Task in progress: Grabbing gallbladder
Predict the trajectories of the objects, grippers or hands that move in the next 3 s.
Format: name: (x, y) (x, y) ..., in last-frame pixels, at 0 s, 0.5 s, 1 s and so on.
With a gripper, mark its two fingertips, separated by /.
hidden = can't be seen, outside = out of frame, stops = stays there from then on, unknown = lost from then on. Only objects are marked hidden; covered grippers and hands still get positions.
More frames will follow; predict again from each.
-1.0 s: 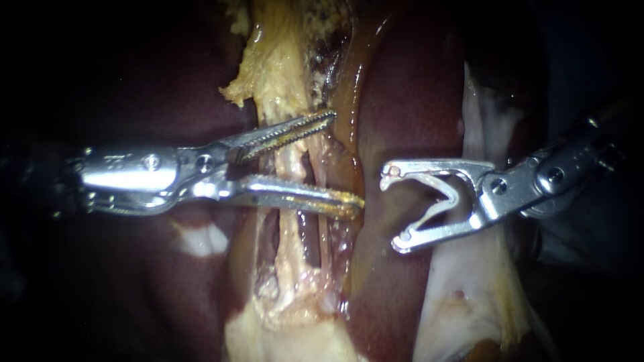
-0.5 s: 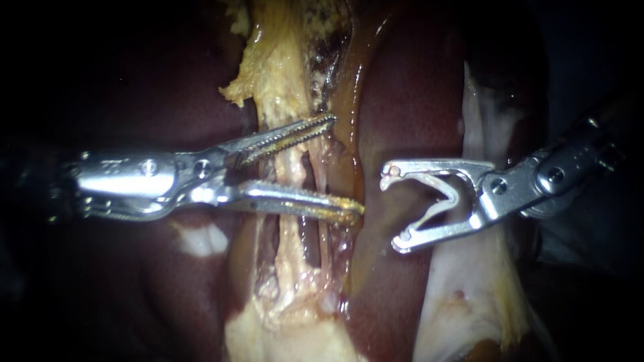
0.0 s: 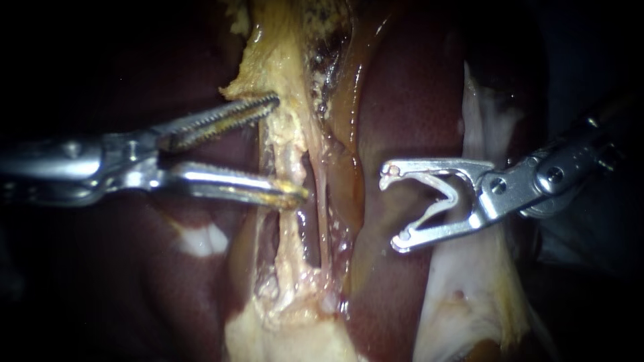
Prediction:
left gripper: (278, 101)/(309, 196) (253, 18)/(284, 117) (243, 36)/(279, 121) (247, 42)/(286, 117) (260, 54)/(290, 113) (264, 62)/(281, 95) (268, 70)/(272, 76)

